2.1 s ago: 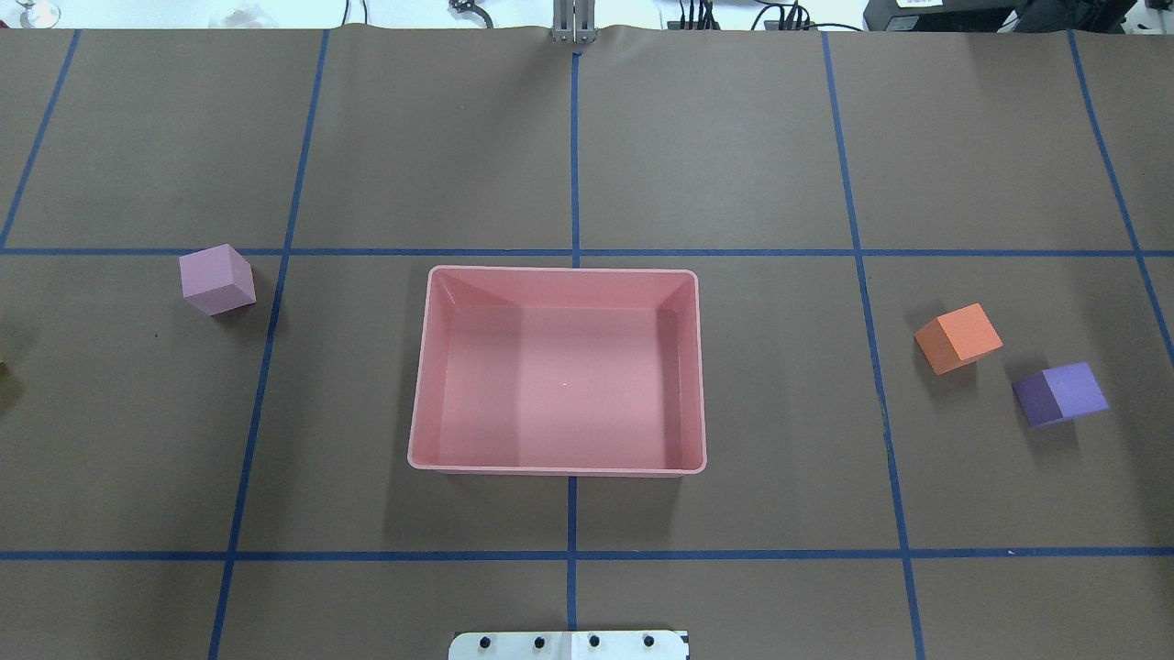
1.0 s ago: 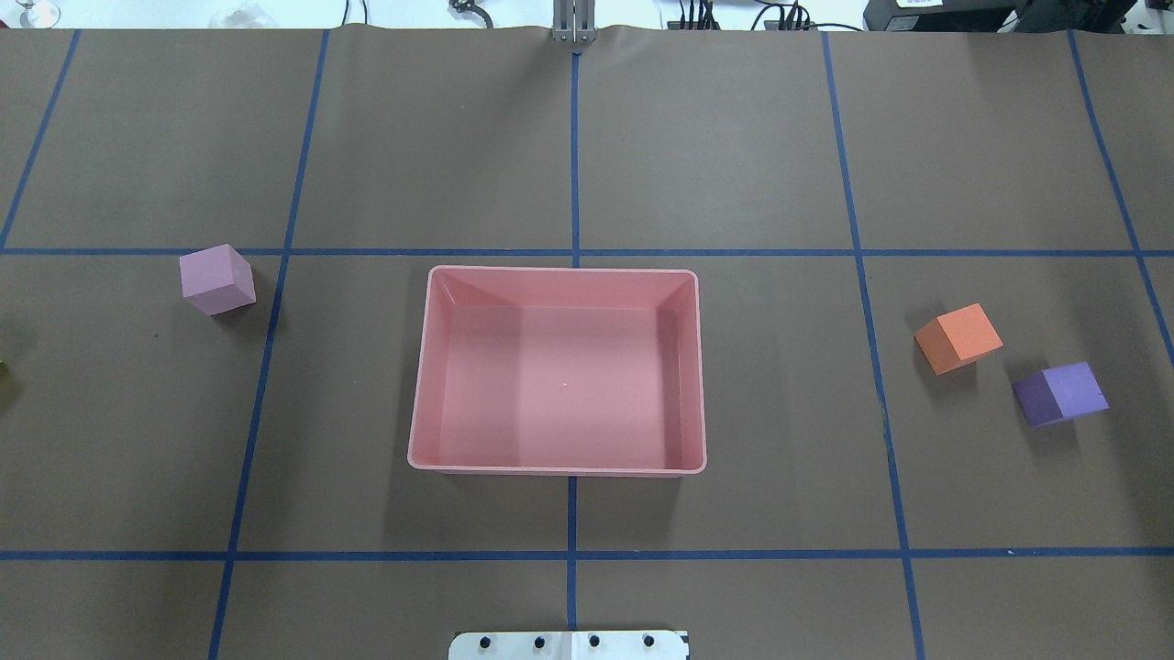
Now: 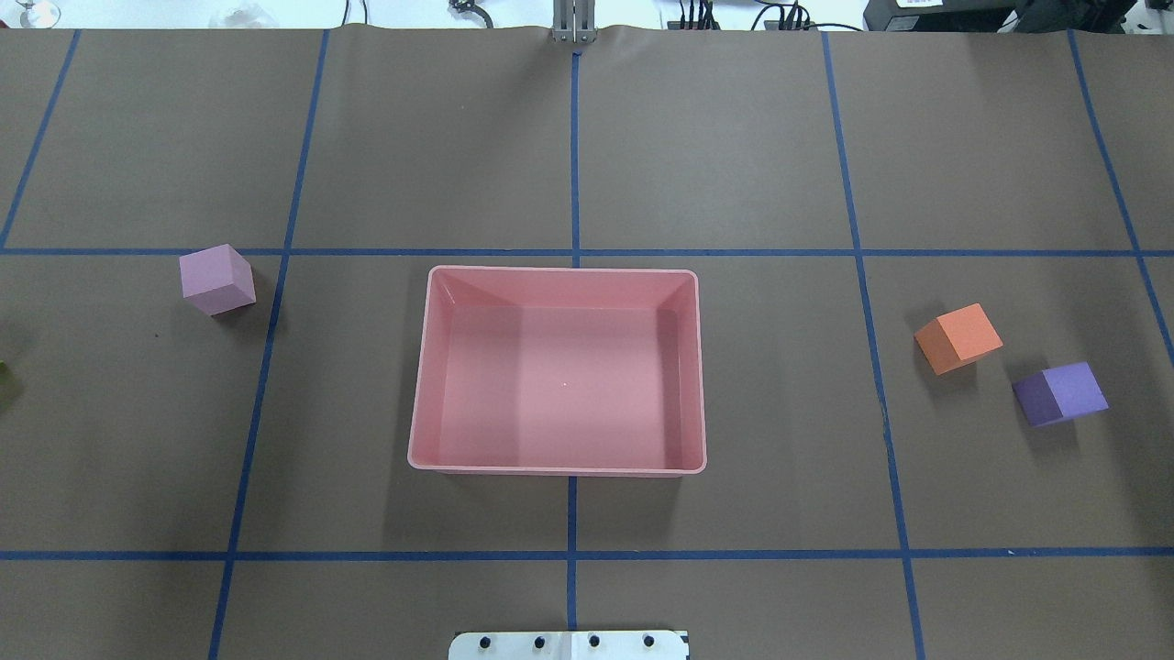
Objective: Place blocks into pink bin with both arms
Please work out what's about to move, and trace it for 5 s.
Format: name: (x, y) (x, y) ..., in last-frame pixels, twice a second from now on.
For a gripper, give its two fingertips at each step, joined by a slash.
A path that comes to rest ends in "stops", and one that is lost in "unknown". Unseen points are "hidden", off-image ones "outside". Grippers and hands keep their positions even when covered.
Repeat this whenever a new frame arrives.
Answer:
robot's left gripper: outside outside outside outside outside outside outside outside outside outside (10, 306)/(39, 328)

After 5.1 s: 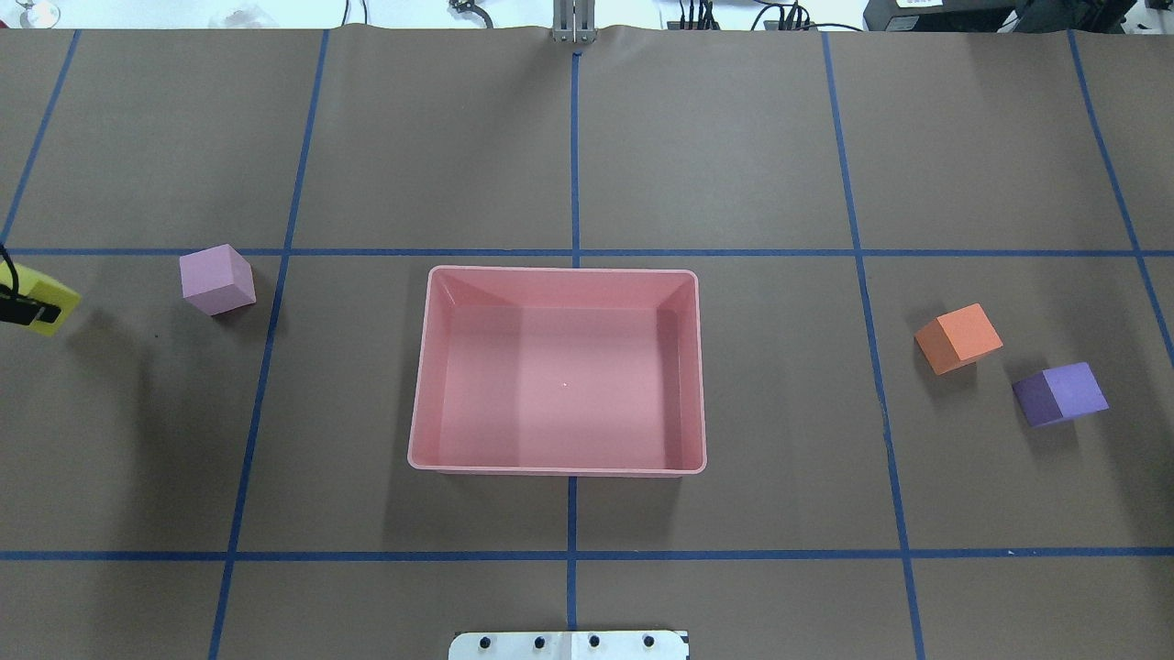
yellow block: (33, 299) (137, 219) (348, 245) (515, 323) (585, 364) (594, 361) stops
orange block: (958, 339) (958, 339) (958, 339) (958, 339) (958, 339) (958, 339) (942, 325) (919, 303) (896, 281) (815, 284) (688, 305)
robot's left gripper: (22, 295)/(51, 316) (123, 216)/(160, 230) (333, 244)/(380, 251) (495, 323)/(549, 329) (428, 295)/(505, 314) (244, 224)/(316, 258) (230, 220)/(301, 254) (231, 220)/(302, 255) (196, 196)/(266, 234) (104, 195)/(166, 238) (96, 209)/(149, 249)
robot's right gripper: outside outside outside (1164, 245)/outside (1022, 272)/(1086, 258) (949, 322)/(1011, 303) (936, 343)/(997, 325) (915, 340)/(970, 327) (887, 299)/(929, 291) (800, 233)/(851, 237) (672, 255)/(726, 266)

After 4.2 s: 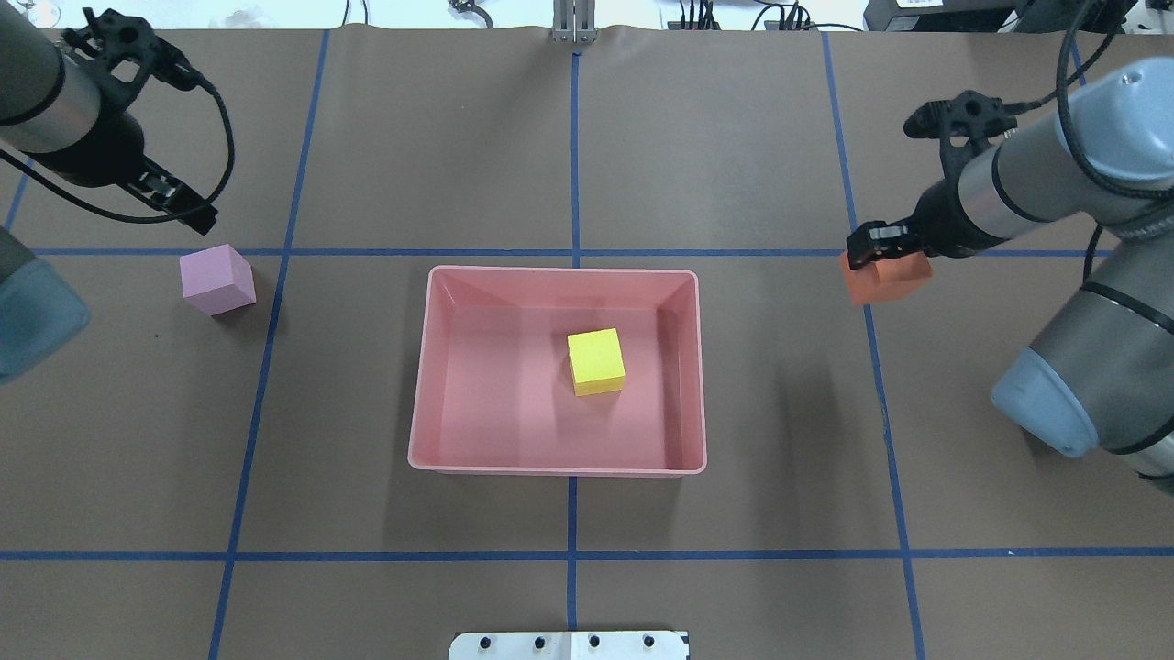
orange block: (886, 271) (759, 293) (632, 315) (542, 334) (534, 328) stops
light pink block: (216, 279) (216, 279) (216, 279) (216, 279) (216, 279) (216, 279) (216, 279) (216, 279) (216, 277) (220, 277) (256, 238)
robot's left gripper: (144, 185)/(212, 227) (98, 205)/(155, 246) (97, 210)/(150, 249) (110, 204)/(164, 241) (129, 199)/(184, 234) (167, 217)/(210, 263) (170, 218)/(203, 272) (189, 234)/(217, 290) (192, 243)/(219, 298) (206, 267)/(224, 304) (236, 239)/(261, 268)
robot's right gripper: (855, 264)/(901, 260) (743, 232)/(796, 240) (613, 277)/(667, 289) (517, 323)/(573, 337) (511, 300)/(594, 318) (598, 229)/(684, 233) (699, 197)/(783, 188) (754, 190)/(835, 179) (765, 193)/(845, 181) (783, 193)/(861, 178) (871, 175)/(946, 153)

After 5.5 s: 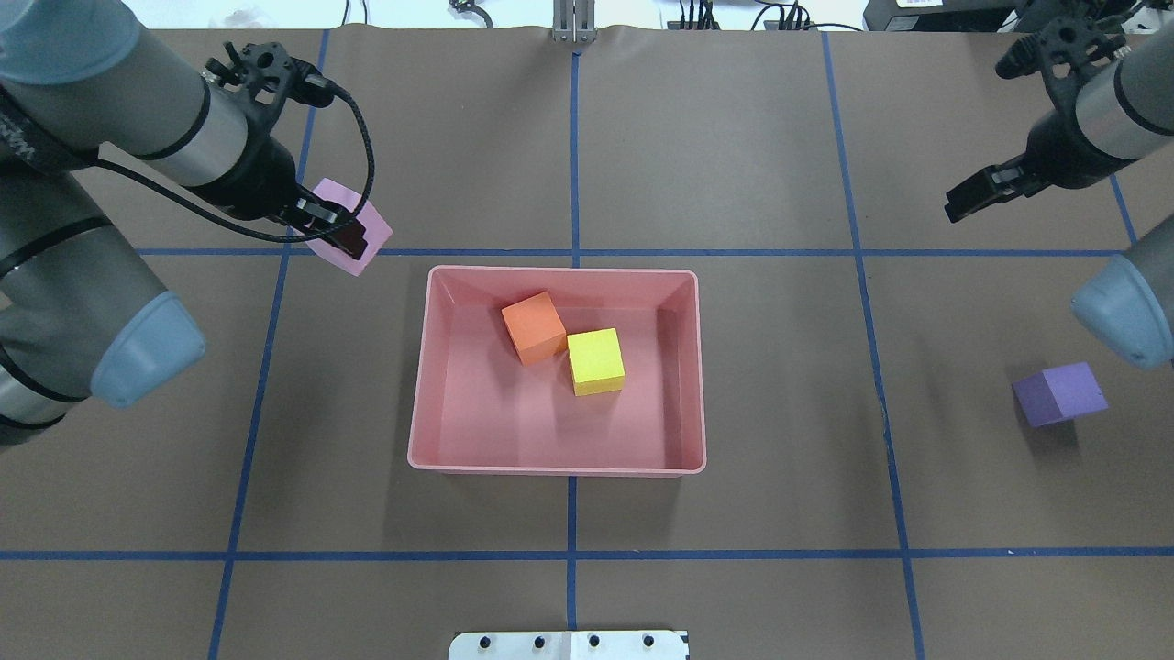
light pink block: (345, 226) (434, 320) (462, 372) (471, 396) stops
purple block: (1060, 394) (1060, 394) (1060, 394) (1060, 394) (1060, 394) (1060, 394) (1060, 394) (1052, 391) (1021, 381) (930, 333) (794, 275)
robot's left gripper: (323, 237)/(363, 254) (415, 330)/(460, 342) (425, 377)/(495, 399) (316, 291)/(388, 329) (289, 268)/(360, 309) (289, 268)/(360, 308) (288, 269)/(359, 309) (287, 269)/(358, 310) (270, 262)/(340, 304) (46, 181)/(111, 231) outside
robot's right gripper: (954, 217)/(1023, 193) (1033, 277)/(1100, 255) (1073, 311)/(1145, 293) (1068, 335)/(1139, 320) (1047, 372)/(1114, 357) (1058, 397)/(1123, 381) (1043, 410)/(1107, 394) (1027, 415)/(1086, 399) (994, 392)/(1032, 379) (921, 344)/(962, 335) (761, 259)/(812, 262)

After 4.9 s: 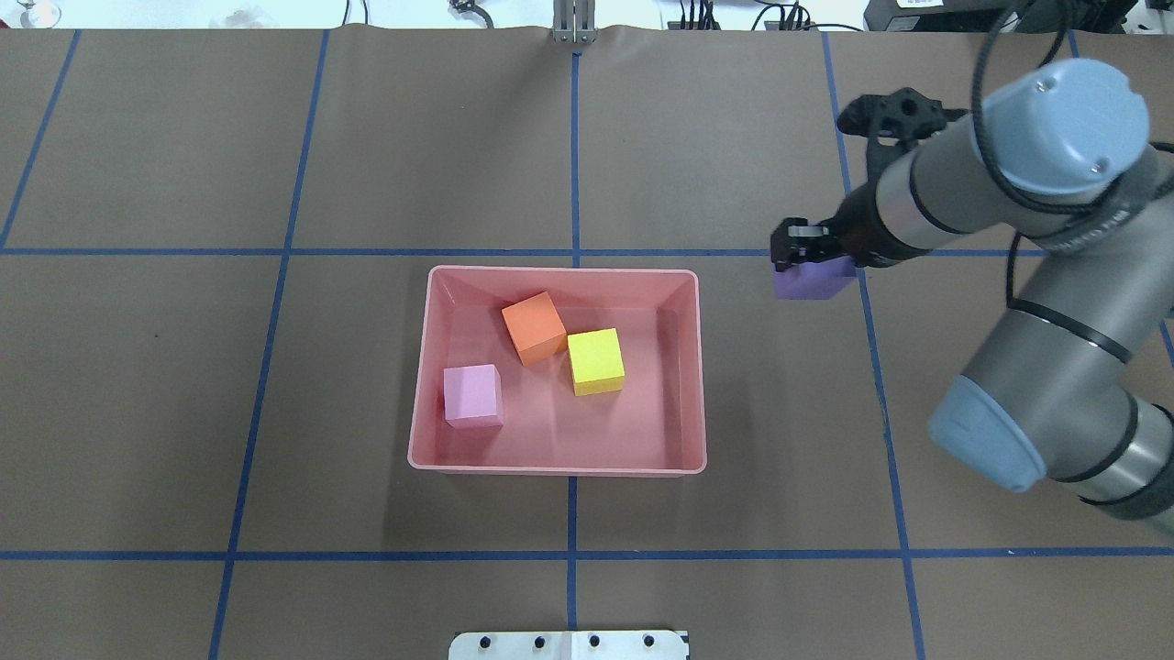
purple block: (814, 268) (684, 313) (644, 376) (622, 429) stops
robot's right gripper: (786, 267)/(835, 268) (650, 293)/(704, 302) (598, 381)/(662, 392) (609, 351)/(693, 358) (730, 230)/(816, 227) (914, 185)/(996, 167) (1074, 222)/(1153, 199) outside outside outside outside

